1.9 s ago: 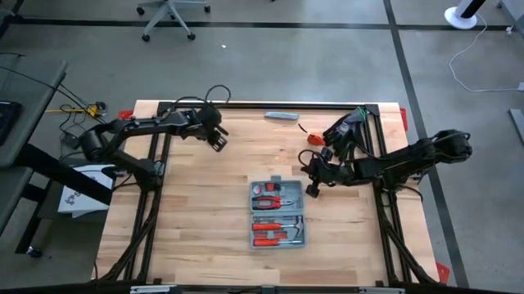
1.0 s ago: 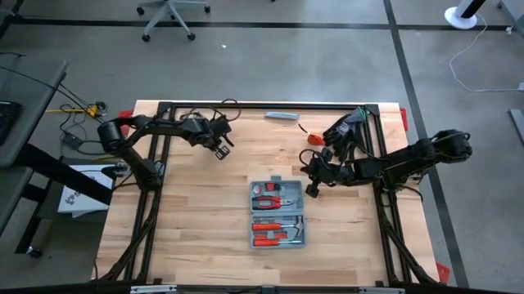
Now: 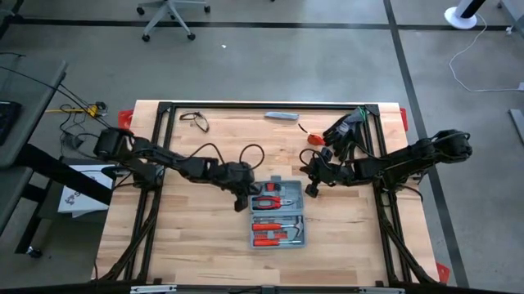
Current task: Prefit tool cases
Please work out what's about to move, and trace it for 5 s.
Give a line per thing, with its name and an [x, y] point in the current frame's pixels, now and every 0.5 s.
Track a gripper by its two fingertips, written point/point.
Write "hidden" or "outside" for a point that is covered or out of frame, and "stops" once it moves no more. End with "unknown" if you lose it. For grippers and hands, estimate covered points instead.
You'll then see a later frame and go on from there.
robot's left gripper: [259, 192]/[259, 192] [258, 194]/[258, 195] [258, 194]/[259, 196] [258, 194]/[259, 196] [258, 195]/[259, 198] [256, 188]/[257, 191] [261, 190]/[262, 193] [261, 189]/[261, 192] [249, 186]/[250, 189] stops
robot's right gripper: [300, 169]/[300, 169] [300, 169]/[300, 169] [300, 169]/[300, 169] [300, 169]/[300, 169] [299, 169]/[299, 169] [294, 171]/[294, 171] [275, 189]/[275, 189] [260, 195]/[260, 195] stops

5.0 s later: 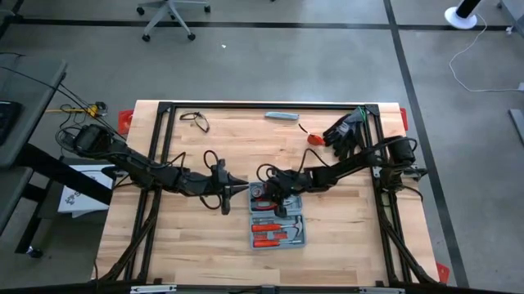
robot's left gripper: [249, 184]/[249, 186] [249, 184]/[249, 186] [249, 184]/[249, 186] [246, 184]/[247, 187] [251, 180]/[251, 182] [258, 189]/[258, 189] [259, 188]/[259, 188] [259, 188]/[259, 188] [259, 189]/[259, 189] [256, 188]/[256, 189] [255, 186]/[255, 187]
robot's right gripper: [260, 198]/[260, 198] [257, 195]/[257, 195] [257, 191]/[257, 191] [257, 190]/[257, 190] [258, 186]/[258, 186] [260, 185]/[260, 185] [261, 185]/[261, 185] [261, 185]/[261, 185] [261, 185]/[261, 185] [258, 182]/[258, 182] [260, 172]/[260, 172]

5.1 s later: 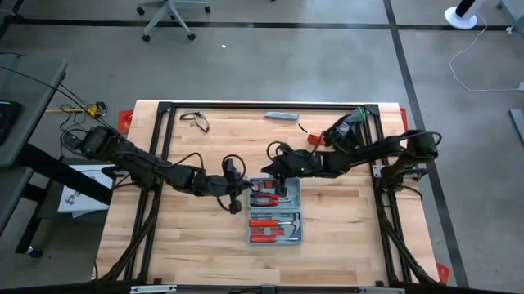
open gray tool case: [274, 211] [275, 211] [275, 212] [274, 212] [274, 212] [274, 212] [274, 211] [275, 211] [275, 211] [275, 206] [274, 189]
red tape measure: [315, 140] [315, 140] [315, 140] [315, 140] hidden [315, 140] [316, 140] [315, 144] [315, 147] [314, 152] [310, 159]
robot's left gripper: [254, 185]/[254, 185] [257, 187]/[257, 187] [257, 188]/[257, 188] [259, 187]/[259, 187] [257, 188]/[257, 188] [256, 188]/[256, 188] [256, 188]/[256, 188] [256, 181]/[256, 181] [284, 184]/[284, 184] [288, 174]/[288, 174] [273, 159]/[273, 159]
robot's right gripper: [262, 170]/[262, 170] [261, 181]/[261, 181] [260, 188]/[260, 188] [267, 172]/[267, 172] [303, 141]/[305, 139] [302, 133]/[306, 127] [303, 137]/[307, 132] [302, 140]/[302, 140] [301, 147]/[301, 147] [310, 148]/[310, 148] [307, 152]/[307, 152]

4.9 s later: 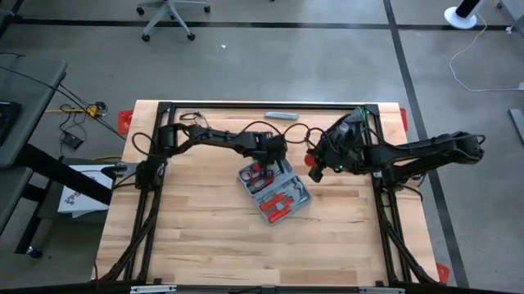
open gray tool case: [274, 189] [274, 189] [274, 189] [274, 189] [275, 190] [275, 193] [275, 197] [275, 201] stops
red tape measure: [312, 159] [303, 159] [283, 158] [266, 161] [264, 160] [266, 161] [267, 165] [269, 168] stops
robot's left gripper: [273, 158]/[273, 158] [265, 155]/[265, 155] [246, 175]/[246, 175] stops
robot's right gripper: [308, 151]/[308, 151] [299, 149]/[299, 149] [278, 151]/[278, 151] [257, 156]/[257, 156] [259, 153]/[259, 153] [267, 152]/[267, 152] [267, 158]/[269, 155] [273, 156]/[275, 152] [279, 157]/[280, 152] [278, 162]/[278, 156] [280, 163]/[279, 158]

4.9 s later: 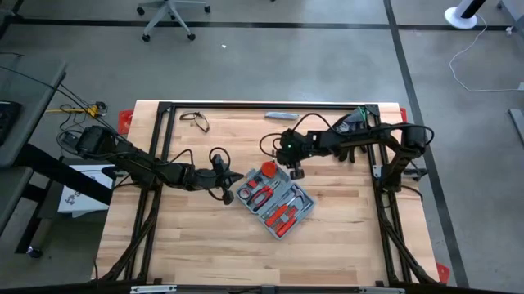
robot's right gripper: [281, 163]/[279, 158] [278, 165]/[276, 159] [276, 168]/[274, 163] [273, 167]/[273, 167] [276, 169]/[276, 169] [280, 161]/[278, 157] [276, 162]/[273, 157] stops

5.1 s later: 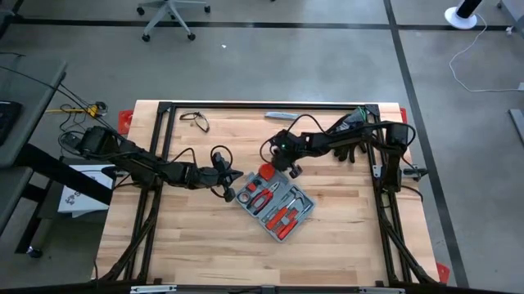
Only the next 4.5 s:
robot's right gripper: [274, 163]/[272, 159] [279, 162]/[278, 162] [279, 166]/[279, 166] [277, 168]/[277, 168] [266, 162]/[266, 162] [267, 164]/[267, 164] [267, 166]/[267, 166] [263, 158]/[263, 158] [265, 165]/[265, 165] [266, 165]/[266, 165]

